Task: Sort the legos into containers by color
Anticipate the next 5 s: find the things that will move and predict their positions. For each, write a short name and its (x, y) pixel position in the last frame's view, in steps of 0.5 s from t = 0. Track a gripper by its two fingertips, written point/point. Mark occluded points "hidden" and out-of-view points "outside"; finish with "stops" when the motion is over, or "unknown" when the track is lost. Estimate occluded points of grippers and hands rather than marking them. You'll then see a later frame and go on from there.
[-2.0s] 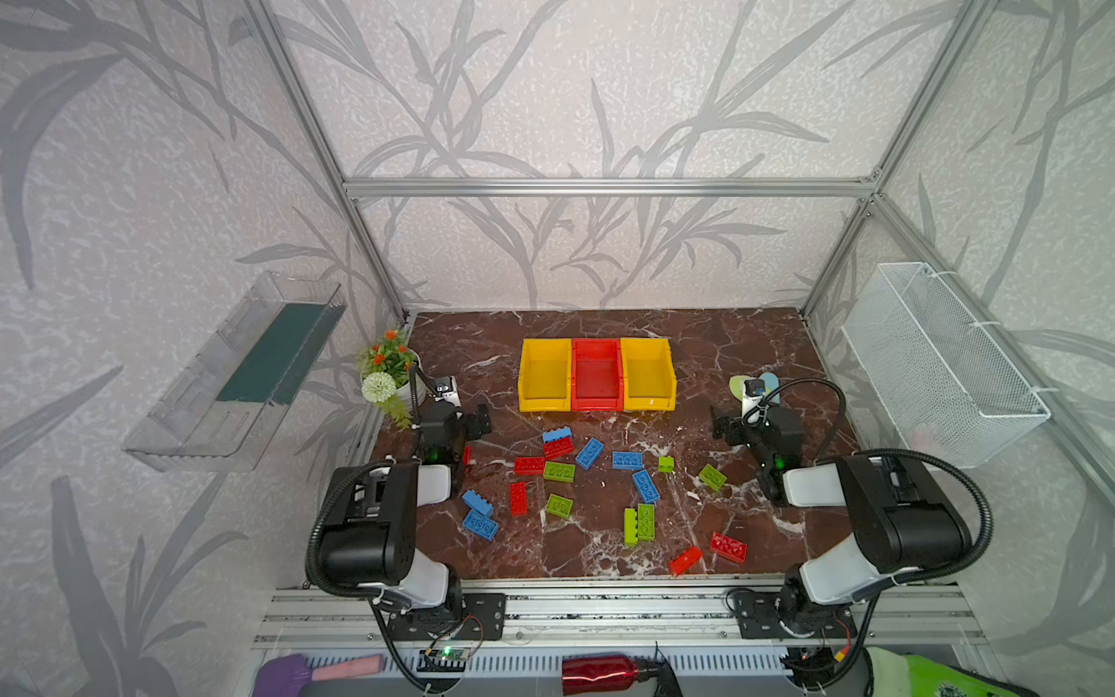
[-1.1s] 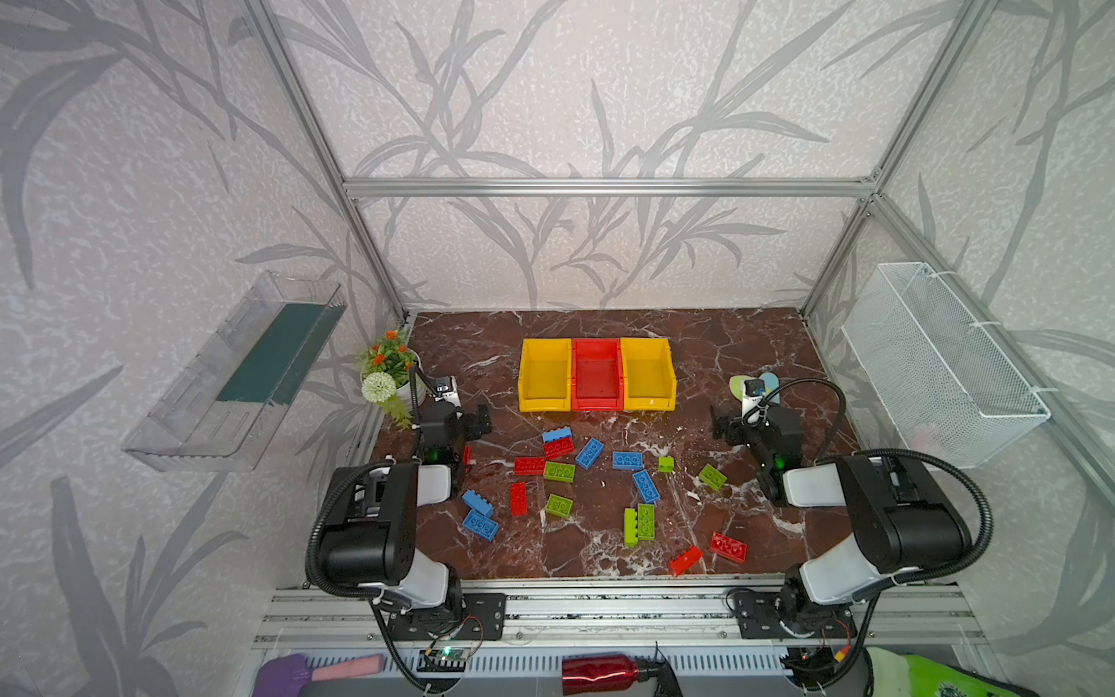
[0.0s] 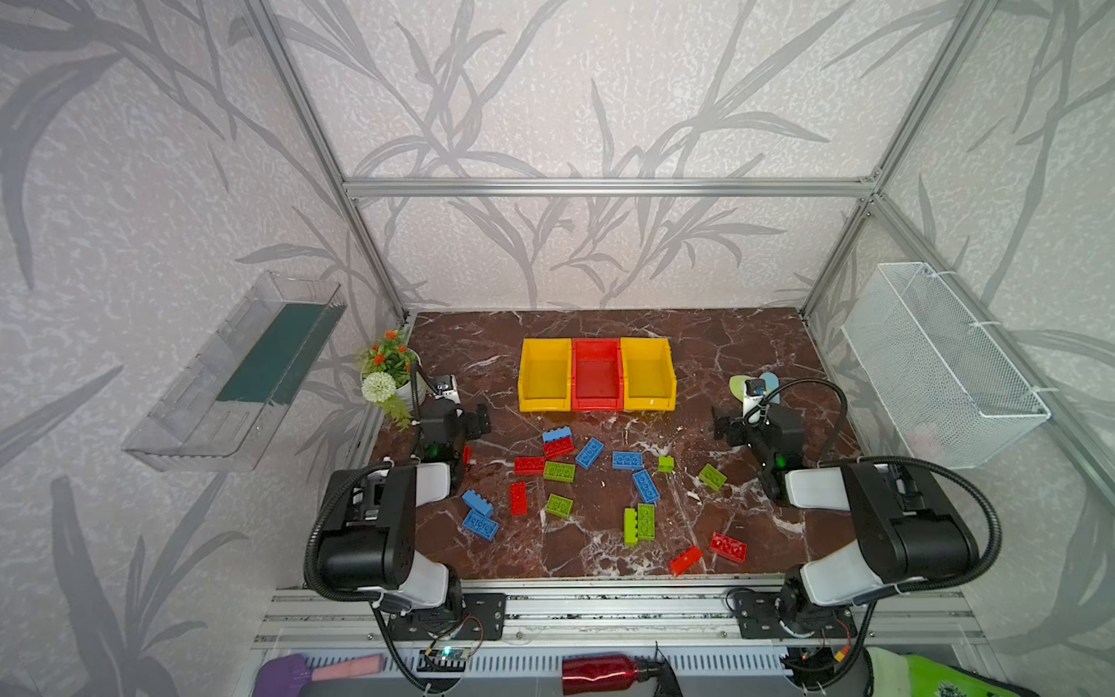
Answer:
green lego brick: (711, 476) (711, 476) (711, 476) hidden hidden hidden hidden hidden hidden (639, 378) (639, 378)
robot's left gripper: (440, 408)/(481, 403) (442, 368)/(486, 361) (532, 408)/(576, 416) (552, 423)/(596, 438) (548, 422)/(593, 436) (547, 421)/(592, 436) (543, 422)/(588, 437) (541, 420)/(586, 432) (550, 388)/(594, 398) (537, 382)/(582, 389) (534, 408)/(579, 414)
robot's right gripper: (713, 407)/(754, 401) (725, 369)/(772, 370) (708, 452)/(744, 450) (695, 479)/(731, 477) (686, 480)/(718, 478) (680, 484)/(711, 478) (686, 485)/(705, 481) (680, 449)/(694, 446) (640, 384)/(653, 382) (629, 371)/(652, 367) (663, 414)/(688, 410)

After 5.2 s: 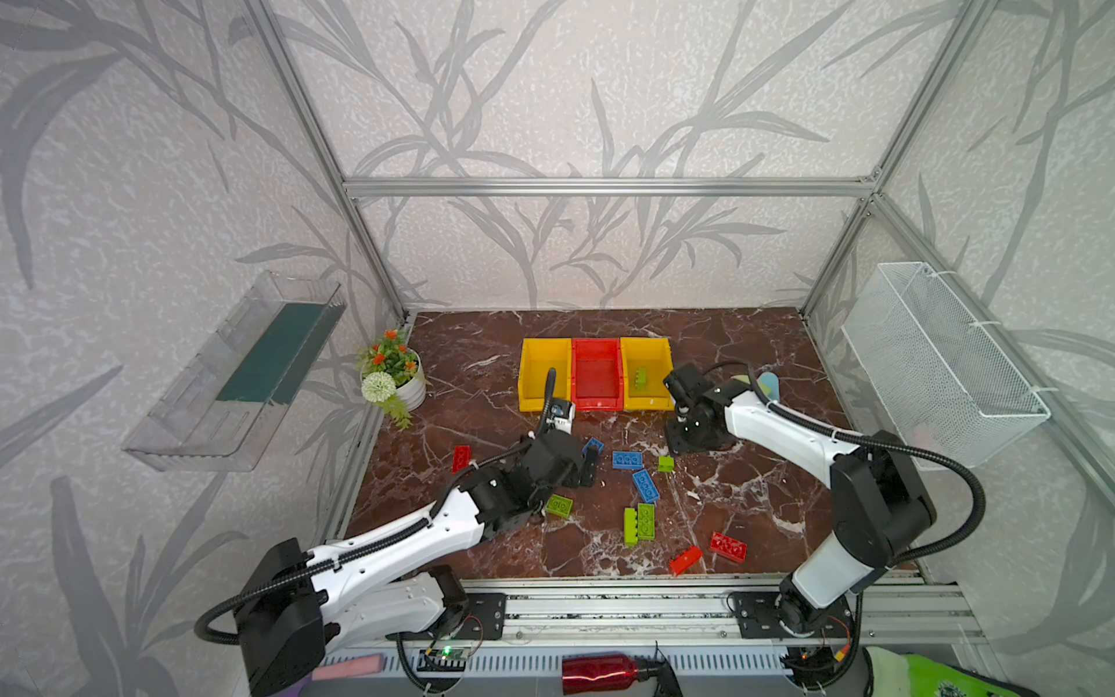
small square green lego brick: (666, 464) hidden hidden hidden hidden hidden (632, 362) stops
robot's left gripper: (549, 438)/(594, 448) (539, 466)/(584, 479) (513, 469)/(560, 477) (508, 470)/(555, 478) (514, 463)/(562, 472) (526, 440)/(572, 445) (529, 433)/(575, 436) (513, 457)/(558, 457) (500, 482)/(544, 480) stops
robot's right gripper: (669, 448)/(695, 444) (660, 462)/(687, 459) (653, 458)/(679, 456) (657, 464)/(672, 464) (648, 427)/(663, 426) (638, 376)/(651, 375) (631, 366)/(654, 364) (643, 416)/(670, 411) (641, 480)/(663, 474) (644, 511)/(670, 505) (639, 527)/(665, 520)

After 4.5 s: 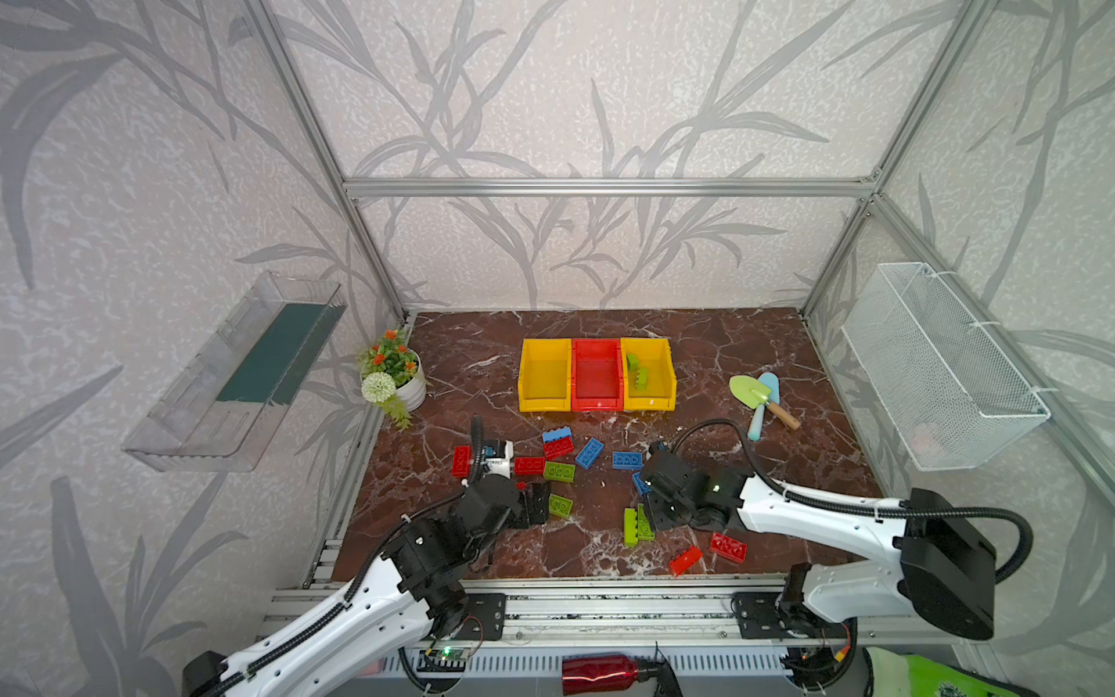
green lego brick: (646, 521) hidden (643, 519) hidden hidden hidden hidden hidden hidden hidden (643, 364)
robot's left gripper: (506, 484)/(550, 484) (503, 484)/(546, 484) (501, 483)/(545, 483) (501, 483)/(545, 484) (499, 482)/(543, 482) (500, 483)/(544, 483) (514, 472)/(558, 473) (539, 437)/(584, 440) (532, 435)/(575, 434) (520, 465)/(563, 461) (525, 489)/(564, 487)
robot's right gripper: (644, 511)/(670, 505) (639, 527)/(665, 520) (643, 522)/(669, 515) (642, 517)/(667, 509) (634, 527)/(658, 518) (638, 525)/(652, 519) (656, 456)/(670, 453) (640, 370)/(653, 369) (627, 360)/(649, 356) (630, 387)/(670, 378) (648, 450)/(689, 438)

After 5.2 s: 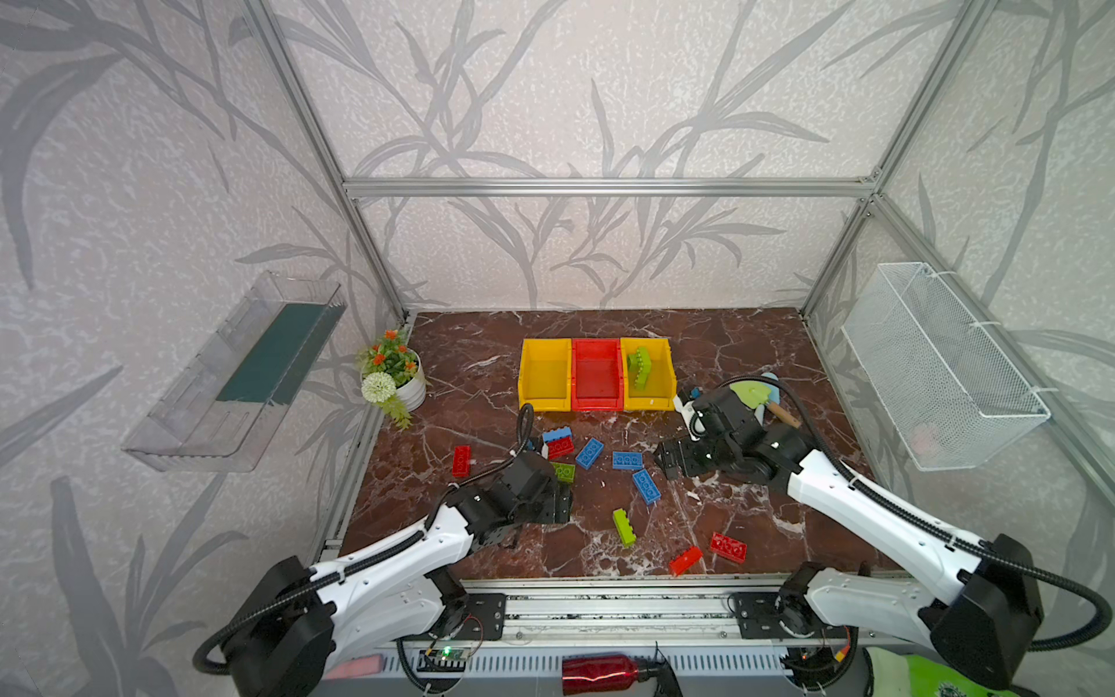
robot's left gripper: (531, 496)/(571, 498) (539, 503)/(575, 509) (554, 498)/(575, 502) (559, 489)/(579, 493) (592, 426)/(612, 430) (641, 352)/(661, 356) (639, 352)/(672, 358) (598, 390)/(632, 395) (539, 473)/(575, 476) stops
robot's right gripper: (654, 457)/(695, 446) (656, 463)/(697, 452) (662, 464)/(703, 453) (674, 464)/(716, 452) (689, 463)/(732, 454) (699, 462)/(743, 456) (706, 456)/(749, 454) (701, 459)/(742, 456) (695, 464)/(735, 460) stops

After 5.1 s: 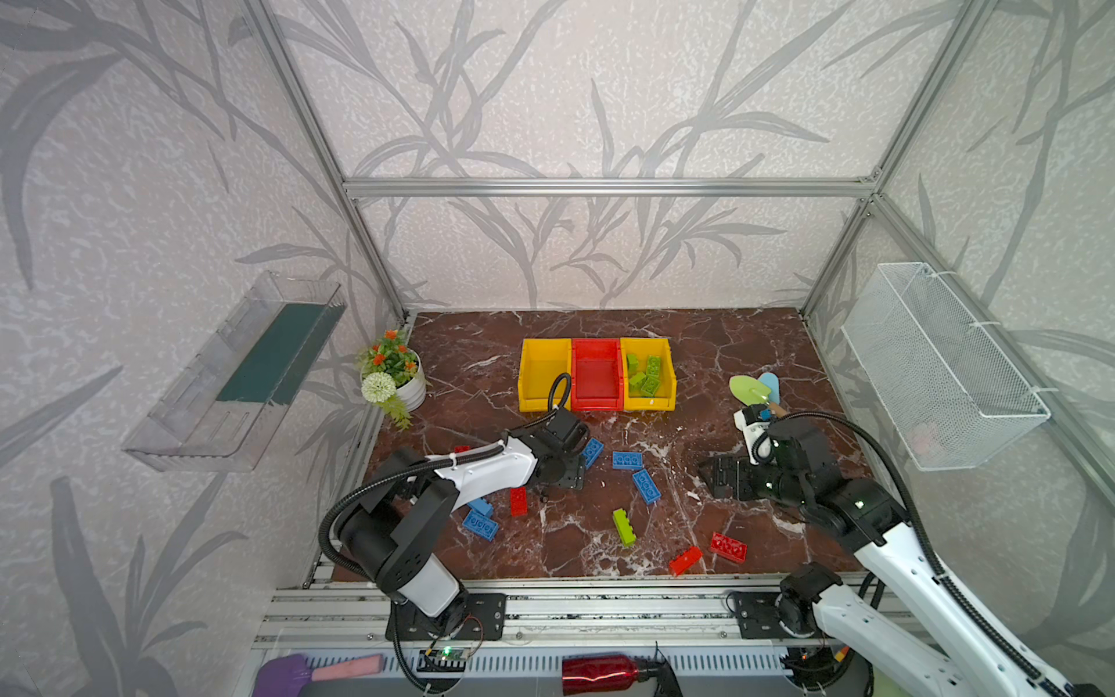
narrow green lego brick: (624, 526) (624, 526) (624, 526) (624, 526) (624, 526) (624, 526) (624, 526) (622, 520) (613, 495) hidden hidden
robot's left gripper: (543, 472)/(577, 475) (551, 468)/(576, 471) (607, 379)/(634, 381) (642, 357)/(666, 360) (628, 357)/(668, 363) (536, 432)/(582, 433) (486, 481)/(530, 473) (485, 489)/(530, 480) (490, 487)/(535, 479) (515, 456)/(561, 452) (540, 439)/(584, 440)
robot's right gripper: (697, 468)/(737, 465) (697, 468)/(738, 464) (701, 467)/(743, 462) (702, 468)/(743, 464) (694, 471)/(735, 466) (647, 511)/(683, 494) (616, 532)/(639, 518) (616, 535)/(627, 529) (622, 480)/(632, 476) (645, 378)/(655, 377) (628, 360)/(651, 357)

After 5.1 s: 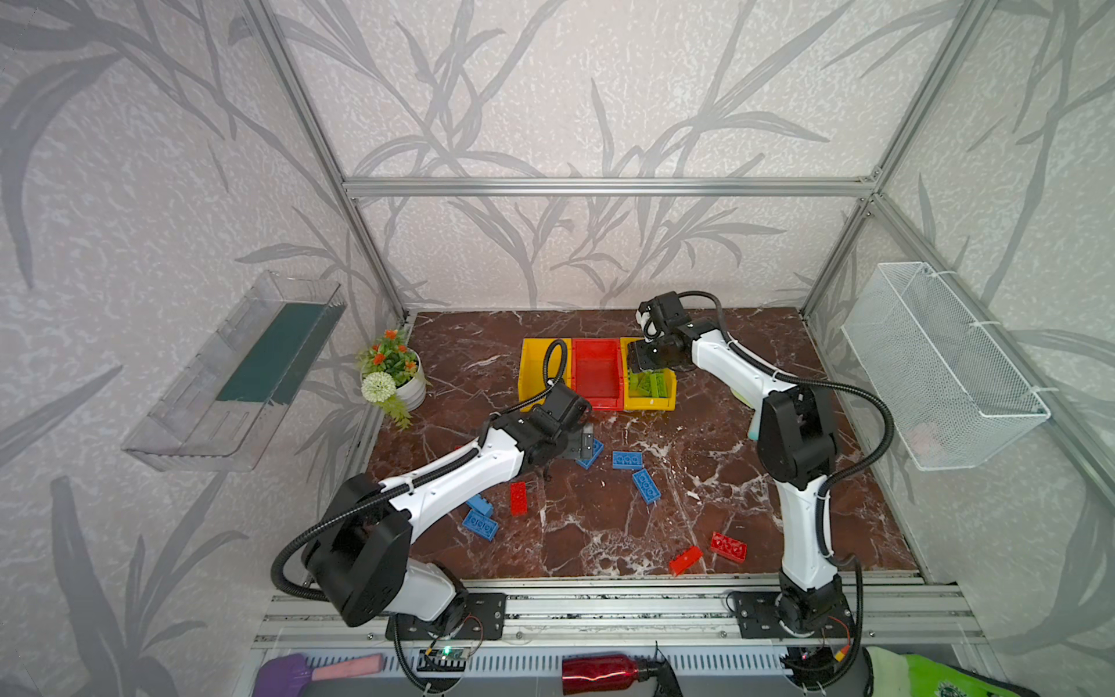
blue lego brick: (589, 453) (589, 453) hidden hidden (596, 439) hidden (601, 378) stops
robot's left gripper: (542, 438)/(586, 439) (561, 443)/(597, 448) (572, 456)/(605, 463) (588, 451)/(603, 455) (587, 446)/(600, 449) (608, 373)/(620, 375) (587, 357)/(622, 362) (560, 378)/(602, 381) (516, 441)/(560, 441) (533, 436)/(575, 433) (537, 438)/(573, 431)
robot's right gripper: (627, 361)/(652, 358) (645, 382)/(677, 378) (673, 416)/(707, 412) (677, 421)/(713, 416) (688, 438)/(724, 433) (692, 454)/(727, 449) (693, 453)/(729, 447) (688, 451)/(726, 444) (667, 465)/(706, 453) stops

